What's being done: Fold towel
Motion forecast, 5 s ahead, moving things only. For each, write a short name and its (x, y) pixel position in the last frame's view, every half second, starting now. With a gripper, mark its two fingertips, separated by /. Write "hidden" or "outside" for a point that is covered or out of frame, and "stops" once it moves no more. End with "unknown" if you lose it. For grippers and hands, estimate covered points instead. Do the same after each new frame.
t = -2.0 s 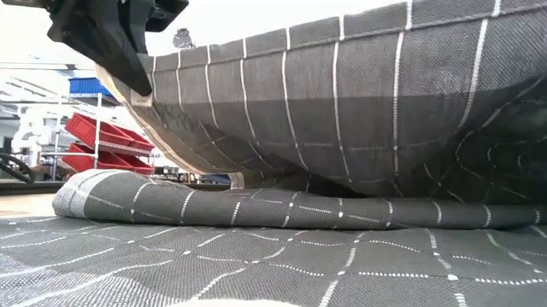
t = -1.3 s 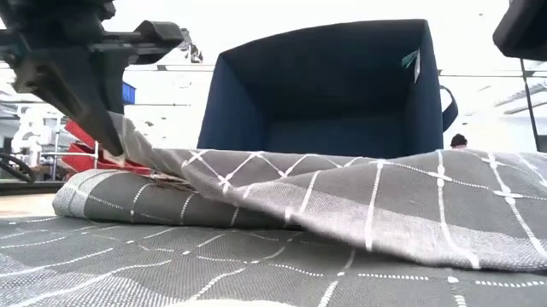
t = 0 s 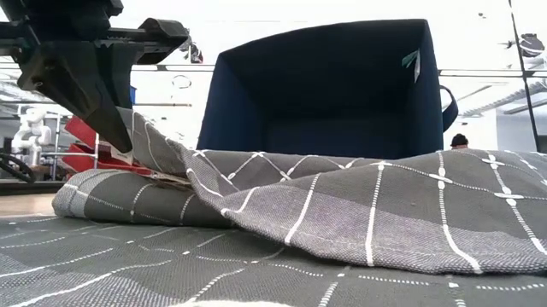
grey checked towel: (299, 229) (299, 228) (295, 222) (295, 222) (295, 223) (297, 218) (306, 189) (308, 183) (308, 183) (296, 204) (287, 221)
robot's left gripper: (129, 148)/(129, 149) (130, 148)/(129, 148) (158, 144)/(158, 144) (172, 141)/(171, 141) (170, 141)/(170, 142) (170, 142)/(170, 142) (166, 127)/(166, 127) (144, 111)/(143, 111) (125, 116)/(125, 116) (123, 116)/(123, 116) (99, 110)/(98, 110)

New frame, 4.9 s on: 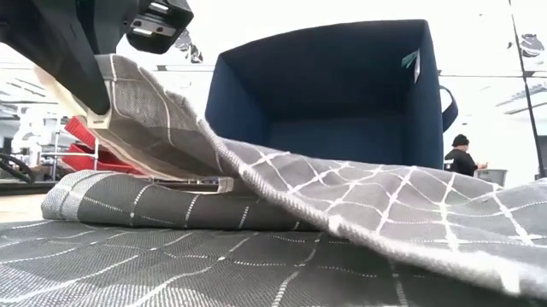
grey checked towel: (286, 220) (291, 226) (295, 232) (288, 232) (283, 227) (282, 226) (282, 226) (282, 222) (275, 191) (270, 180) (271, 195)
robot's left gripper: (106, 110)/(105, 110) (91, 131)/(91, 131) (70, 186)/(70, 186) (45, 193)/(44, 193) (102, 183)/(101, 183) (113, 178)/(112, 178) (112, 179)/(112, 179) (108, 175)/(108, 175) (73, 66)/(73, 66) (10, 51)/(9, 51) (1, 132)/(0, 132)

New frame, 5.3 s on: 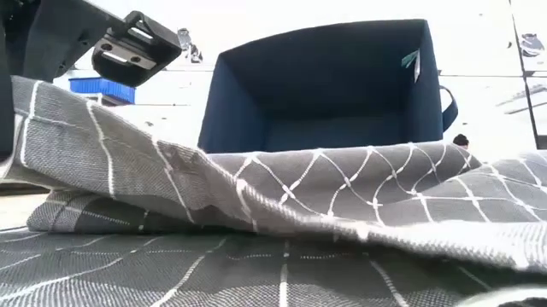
grey checked towel: (273, 217) (273, 216) (273, 214) (271, 209) (269, 205) (283, 226) (286, 232) (286, 232) (290, 231) (303, 229) (303, 229)
robot's left gripper: (4, 158)/(3, 157) (16, 151)/(16, 151) (27, 151)/(26, 151) (34, 145)/(33, 145) (61, 139)/(60, 139) (31, 132)/outside (55, 125)/outside outside (24, 197)/outside (92, 180)/outside (99, 188)/(7, 209)
robot's right gripper: outside outside outside outside outside outside outside outside/(505, 169) (464, 236)/(417, 231) (429, 266)/(400, 250) (389, 172)/(368, 168)

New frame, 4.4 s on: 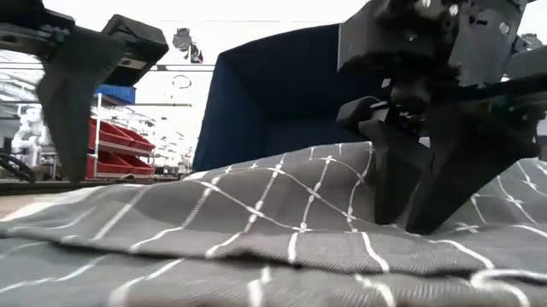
grey checked towel: (303, 229) (303, 229) (303, 229) (303, 229) (303, 229) (303, 229) (303, 229) (299, 227) (290, 223) (278, 216) (273, 220)
robot's left gripper: (75, 180)/outside (100, 188)/(8, 209) (87, 185)/outside (59, 180)/outside outside (42, 236)/(1, 252) (62, 201)/(61, 201) (54, 172)/(53, 172) (83, 107)/(83, 107) outside outside
robot's right gripper: (428, 270)/(396, 254) (407, 195)/(385, 188) (356, 157)/(322, 157) (347, 124)/(304, 128) (351, 133)/(309, 136) (351, 132)/(309, 136) (402, 90)/(333, 108) (432, 145)/(349, 151) (477, 137)/(368, 151) (435, 199)/(359, 193) (445, 222)/(372, 213)

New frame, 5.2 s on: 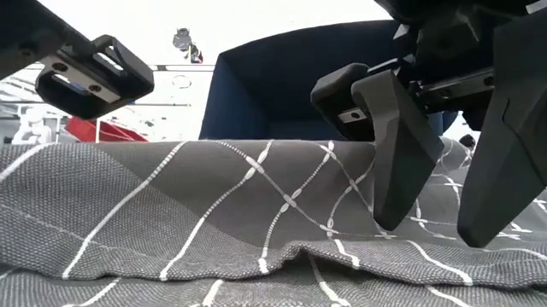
grey checked towel: (273, 224) (286, 229) (286, 230) (286, 230) (286, 230) (286, 230) (286, 232) (286, 235) (283, 233) (289, 235) (291, 236)
robot's right gripper: (456, 236)/(383, 225) (445, 214)/(378, 209) (460, 218)/(389, 213) outside outside/(537, 263) outside outside outside outside outside outside

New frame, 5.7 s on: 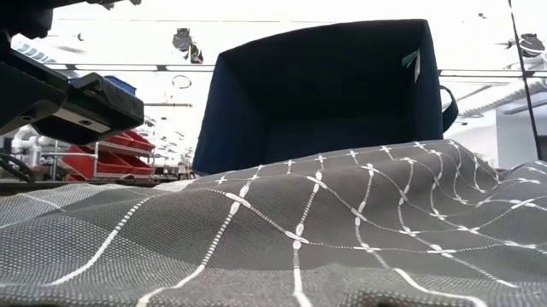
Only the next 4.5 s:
grey checked towel: (291, 235) (291, 235) (291, 233) (292, 232) (294, 231) (309, 225) (321, 200) (329, 167) (329, 127) (350, 102)
robot's left gripper: outside outside outside outside (41, 130)/outside (22, 257)/outside (88, 244)/(79, 248) (133, 100)/(133, 100) outside outside

